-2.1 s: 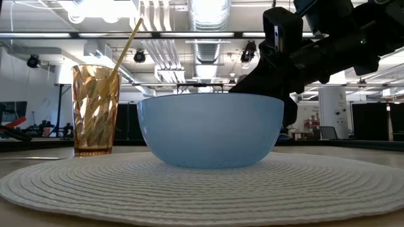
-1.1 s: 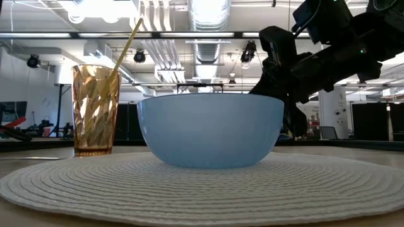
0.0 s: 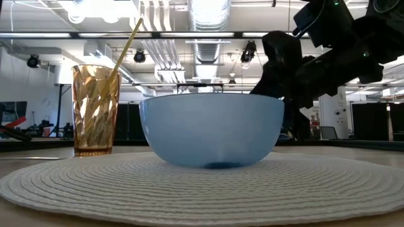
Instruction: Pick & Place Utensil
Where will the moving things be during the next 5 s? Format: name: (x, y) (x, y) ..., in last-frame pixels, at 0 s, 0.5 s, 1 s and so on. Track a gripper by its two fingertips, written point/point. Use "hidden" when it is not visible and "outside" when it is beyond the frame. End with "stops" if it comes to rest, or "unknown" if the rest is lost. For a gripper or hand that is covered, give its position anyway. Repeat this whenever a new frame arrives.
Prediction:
robot's right gripper: (237, 109)/(243, 122) (240, 87)/(244, 103) (254, 55)/(256, 70) (275, 25)/(274, 40) stops

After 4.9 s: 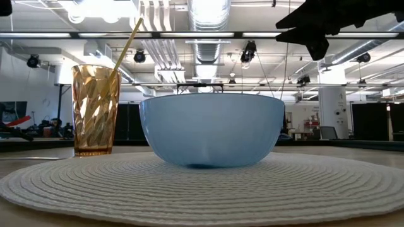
silver fork: (13, 159) (13, 159) (13, 159) (13, 159) (13, 159) (13, 159) (13, 159) (13, 158) (14, 156) (15, 154) (16, 146)
robot's left gripper: outside (6, 67)/(13, 53) outside/(4, 99) outside/(3, 118) outside/(2, 136) outside outside outside outside outside outside

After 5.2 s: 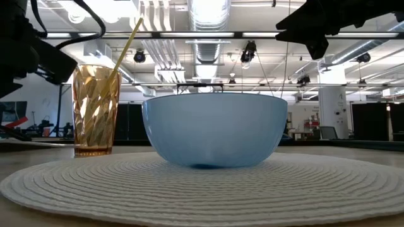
silver fork: (16, 143) (25, 118) (58, 81) (101, 60) (138, 40) (170, 33) (190, 31) (195, 24) (194, 17) (193, 14) (192, 14)
robot's left gripper: outside outside (65, 77)/(65, 77) (114, 55)/(114, 55) (151, 29)/(151, 29) (177, 20)/(177, 20) (196, 21)/(196, 21) (193, 21)/(194, 21) (191, 16)/(191, 16) stops
robot's right gripper: (276, 29)/(276, 38) (276, 29)/(276, 37) (279, 24)/(277, 33) (280, 22)/(278, 33) (280, 22)/(278, 33) (280, 22)/(278, 31) (272, 8)/(269, 17) outside outside outside outside

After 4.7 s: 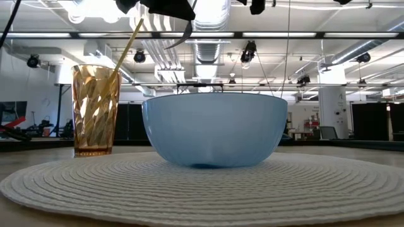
silver fork: (193, 14) (192, 14) (193, 16) (194, 18) (199, 22) (213, 23) (242, 14) (277, 11) (293, 12) (291, 19) (277, 23)
robot's left gripper: (189, 16)/(189, 16) (188, 16)/(188, 16) (189, 17)/(189, 17) (190, 19)/(190, 19) (190, 19)/(194, 18) (188, 19)/(199, 16) (193, 6)/outside (192, 3)/outside outside outside (177, 3)/outside
robot's right gripper: outside outside outside outside outside outside outside outside outside (284, 8)/(284, 8) (276, 22)/(276, 22)

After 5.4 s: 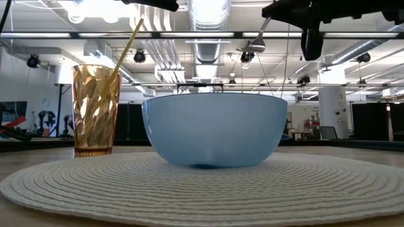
silver fork: (264, 25) (256, 44) (254, 66) (256, 92) hidden hidden hidden hidden hidden hidden hidden
robot's left gripper: (174, 5)/outside (172, 3)/outside (171, 1)/outside (171, 1)/outside (171, 1)/outside (171, 1)/outside (171, 1)/outside (171, 1)/outside (171, 1)/outside (171, 1)/outside outside
robot's right gripper: (263, 13)/(263, 13) (254, 26)/(254, 27) (250, 45)/(250, 45) (248, 76)/(248, 76) (247, 89)/(247, 89) (248, 90)/(249, 91) (252, 99)/(253, 100) (254, 103)/(255, 104) (253, 101)/(258, 108) (251, 89)/(258, 101) (265, 60)/(269, 72)

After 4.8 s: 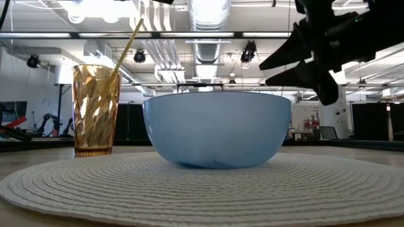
robot's left gripper: outside outside outside outside outside outside outside (71, 11)/(71, 11) (71, 30)/(71, 30) (71, 30)/(71, 30) (76, 42)/(76, 42)
robot's right gripper: (259, 69)/(264, 82) (271, 38)/(273, 49) outside/(283, 11) outside outside outside (334, 8)/(334, 8) (330, 19)/(330, 19) (328, 37)/(328, 37) (339, 28)/(339, 28) (337, 43)/(337, 43)

